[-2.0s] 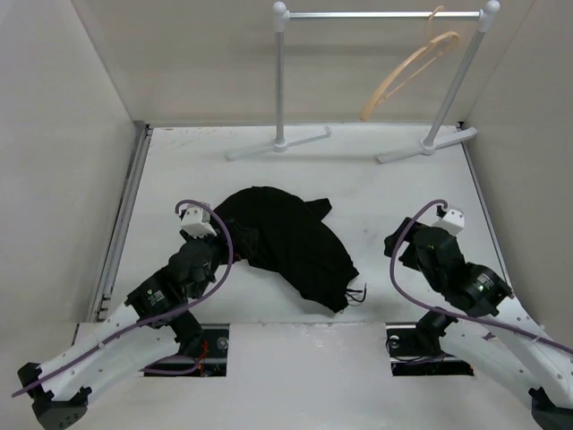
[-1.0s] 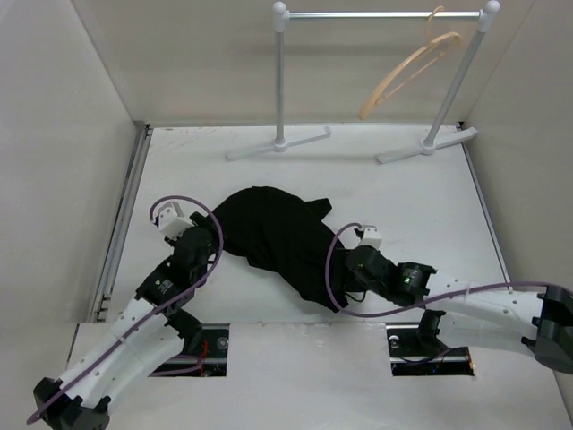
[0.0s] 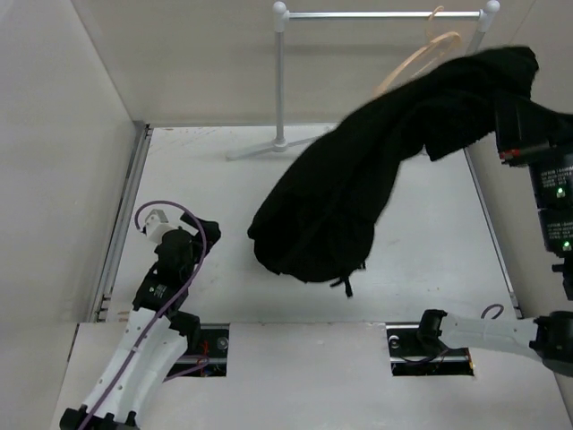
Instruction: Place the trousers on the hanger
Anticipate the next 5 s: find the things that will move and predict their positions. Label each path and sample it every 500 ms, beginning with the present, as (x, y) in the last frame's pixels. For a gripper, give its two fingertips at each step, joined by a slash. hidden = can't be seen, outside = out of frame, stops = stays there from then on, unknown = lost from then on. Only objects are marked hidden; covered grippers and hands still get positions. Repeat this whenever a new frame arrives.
black trousers: (372, 166) (375, 214) (372, 231) (305, 199) (309, 224) (309, 224) (295, 220) (285, 218) (282, 220) (283, 221) (313, 228)
robot's left gripper: (197, 243)/(215, 224) (258, 251)/(283, 243) (303, 243)/(306, 243) (152, 142)/(153, 140) (220, 197)/(248, 182) (226, 278)/(251, 269) (172, 218)/(176, 213) (152, 223)/(176, 196) (195, 261)/(213, 246) (210, 243)/(214, 240) (184, 258)/(199, 239)
robot's right gripper: (486, 83)/(486, 83) (450, 150)/(450, 150) (414, 156)/(414, 156) (403, 151)/(403, 151) (413, 169)/(413, 169) (415, 179)/(415, 179) (427, 184)/(427, 184) (424, 187)/(437, 199) (417, 238)/(428, 250) (415, 248)/(415, 248) (457, 251)/(457, 251)

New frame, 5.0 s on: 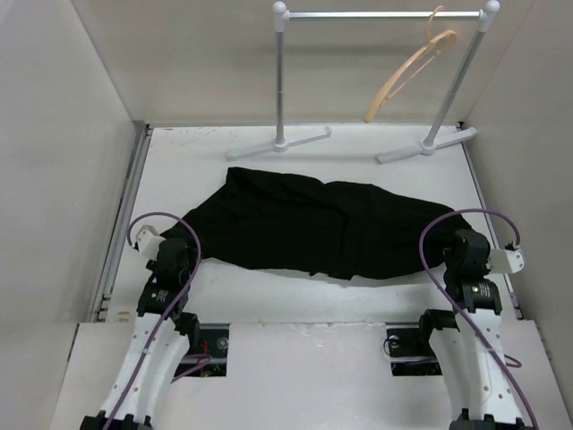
robot's left gripper: (184, 258)/(199, 239) (189, 237)/(191, 235) (151, 255)/(169, 230) (160, 233)/(179, 209) (153, 247)/(170, 218) (223, 204)/(242, 196) (221, 194)/(228, 192) (222, 195)/(226, 194) (180, 143)/(187, 138) (214, 201)/(238, 193) (220, 201)/(224, 200)
robot's right gripper: (457, 251)/(457, 251) (451, 237)/(451, 237) (452, 234)/(452, 234) (448, 239)/(448, 239) (442, 232)/(449, 247) (416, 208)/(424, 215) (338, 235)/(357, 240) (333, 241)/(352, 246) (337, 251)/(353, 256) (336, 246)/(356, 252) (336, 252)/(354, 256)

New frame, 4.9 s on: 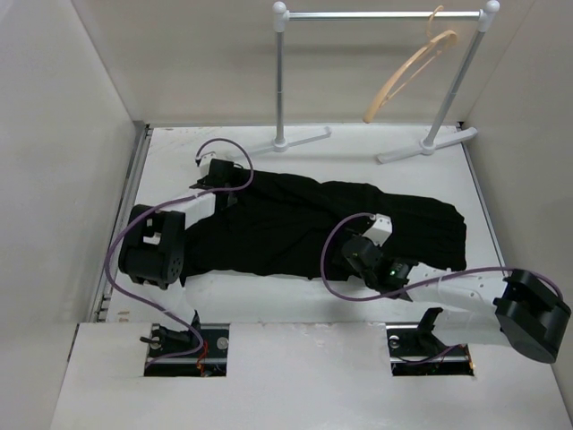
black trousers: (306, 231) (306, 231) (306, 231) (306, 231) (306, 223) (304, 220) (303, 220) (299, 221) (291, 223) stops
robot's left gripper: (218, 203)/(226, 200) (182, 152)/(186, 150) (213, 200)/(237, 190) (219, 199)/(223, 198) (187, 150)/(190, 148) (155, 160)/(181, 143) (190, 200)/(208, 187) (186, 191)/(187, 189) (174, 208)/(192, 182) (278, 239)/(301, 237) (314, 259)/(326, 261)
robot's right gripper: (335, 248)/(356, 254) (349, 249)/(357, 252) (345, 248)/(362, 255) (343, 246)/(362, 254) (344, 243)/(356, 248) (340, 241)/(358, 249) (362, 227)/(367, 230) (427, 212)/(442, 232) (429, 196)/(445, 215) (427, 192)/(436, 206) (430, 171)/(430, 171)

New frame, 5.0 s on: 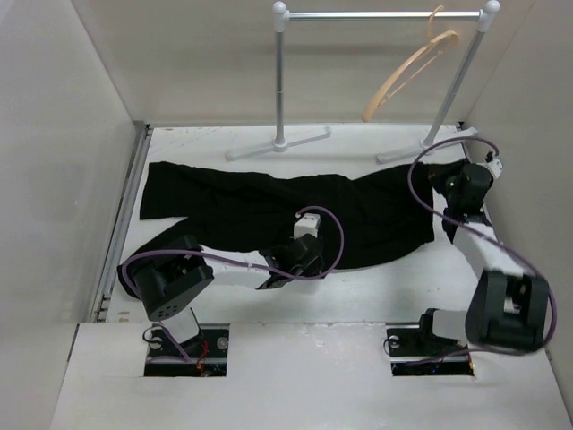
robot's left gripper: (313, 259)/(322, 261) (298, 255)/(327, 260) (200, 236)/(210, 228) (156, 287)/(165, 261) (153, 305)/(155, 284) (133, 258)/(134, 255) (135, 239)/(136, 235) (140, 256)/(145, 238) (137, 283)/(140, 264) (147, 272)/(147, 269) (115, 219)/(115, 217)
robot's right gripper: (431, 165)/(431, 165) (450, 164)/(460, 182) (423, 220)/(423, 220) (404, 230)/(415, 241) (378, 234)/(393, 244) (397, 236)/(401, 239) (415, 243)/(429, 258) (426, 243)/(426, 243) (437, 231)/(437, 231) (428, 227)/(428, 227) (459, 223)/(459, 223)

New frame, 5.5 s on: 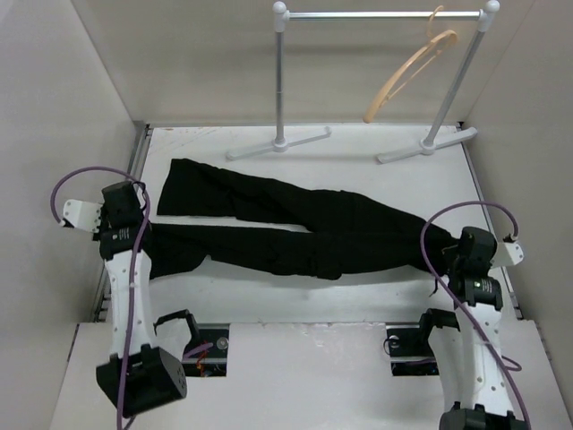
black trousers: (295, 228) (301, 213) (305, 202) (306, 201) (306, 201) (305, 200) (302, 199) (299, 199) (293, 201) stops
robot's left gripper: (119, 223)/(119, 221) (135, 177)/(136, 175) (154, 151)/(157, 148) (161, 171)/(176, 155) (165, 231)/(172, 207) (171, 202)/(172, 194) (161, 201)/(161, 199) (160, 201)/(160, 199) (147, 193)/(147, 190) (149, 196)/(149, 193) (151, 198)/(152, 196)
robot's right gripper: (455, 250)/(455, 250) (456, 232)/(456, 232) (451, 200)/(451, 202) (447, 167)/(459, 192) (405, 204)/(409, 208) (395, 217)/(408, 228) (429, 235)/(439, 252) (442, 233)/(442, 233) (455, 213)/(463, 235) (422, 226)/(433, 245) (421, 210)/(431, 230)

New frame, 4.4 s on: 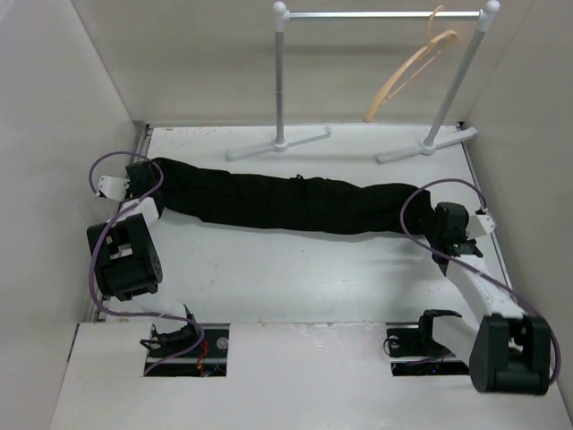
black trousers: (290, 202) (289, 201) (289, 201) (305, 192) (320, 183) (317, 200) (309, 187) (301, 206) (297, 216) stops
robot's left gripper: (149, 195)/(149, 193) (151, 198)/(152, 196) (151, 198)/(152, 196) (151, 198)/(151, 196) (116, 154)/(116, 151) (132, 185)/(132, 182) (129, 173)/(129, 171) (145, 230)/(145, 222) (118, 217)/(119, 183) (198, 203)/(204, 194) (181, 226)/(186, 210)
robot's right gripper: (429, 220)/(439, 239) (419, 216)/(428, 233) (418, 220)/(423, 231) (437, 211)/(437, 211) (492, 167)/(492, 167) (482, 184)/(482, 184) (467, 165)/(467, 165) (451, 230)/(451, 234) (457, 189)/(464, 213) (414, 213)/(415, 214) (436, 208)/(443, 224)

